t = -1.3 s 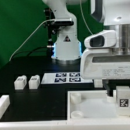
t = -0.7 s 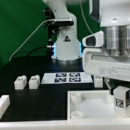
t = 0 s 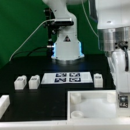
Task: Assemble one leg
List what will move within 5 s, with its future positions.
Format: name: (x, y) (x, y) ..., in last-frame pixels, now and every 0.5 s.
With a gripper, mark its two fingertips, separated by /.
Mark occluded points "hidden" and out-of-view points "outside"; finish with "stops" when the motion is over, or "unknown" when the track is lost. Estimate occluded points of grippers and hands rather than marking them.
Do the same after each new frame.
gripper: (121, 95)/(123, 99) (109, 95)/outside (104, 98)/outside (112, 97)/outside (117, 96)/(128, 98) (123, 95)/(125, 100) (123, 94)/(126, 101) (115, 94)/outside (109, 96)/outside (116, 97)/(129, 97) (116, 96)/(127, 99)

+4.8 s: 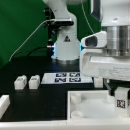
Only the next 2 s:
gripper: (116, 96)/(128, 98) (118, 95)/(123, 100) (121, 94)/(121, 99) (122, 91)/(122, 102) (129, 84)/outside

